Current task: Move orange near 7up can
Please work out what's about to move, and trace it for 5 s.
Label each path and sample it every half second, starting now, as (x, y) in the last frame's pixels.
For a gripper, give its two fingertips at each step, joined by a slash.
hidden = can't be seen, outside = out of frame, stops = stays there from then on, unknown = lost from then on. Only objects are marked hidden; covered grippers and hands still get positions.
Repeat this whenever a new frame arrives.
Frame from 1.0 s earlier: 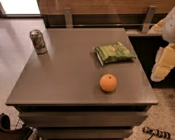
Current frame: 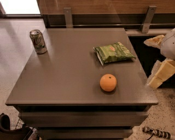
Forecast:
orange: (108, 83) (108, 83) (108, 83) (108, 83) (108, 83) (108, 83) (108, 83) (107, 81) (104, 77) (91, 58) (74, 33)
robot gripper: (146, 87)/(144, 42) (131, 91)/(132, 48) (121, 93)/(124, 52) (113, 99)/(118, 58) (107, 102)/(113, 63) (101, 97)/(106, 69) (99, 90)/(102, 74) (98, 87)/(100, 73) (95, 82)/(97, 69) (83, 63)/(86, 51) (65, 38)/(70, 28)

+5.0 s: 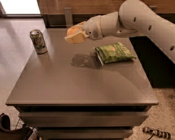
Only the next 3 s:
orange: (74, 33) (69, 33) (64, 37) (58, 45) (52, 52) stops
robot gripper: (65, 38)/(70, 28) (61, 36)/(66, 27) (55, 40)/(61, 32) (50, 47)/(55, 39) (44, 55)/(49, 46) stops

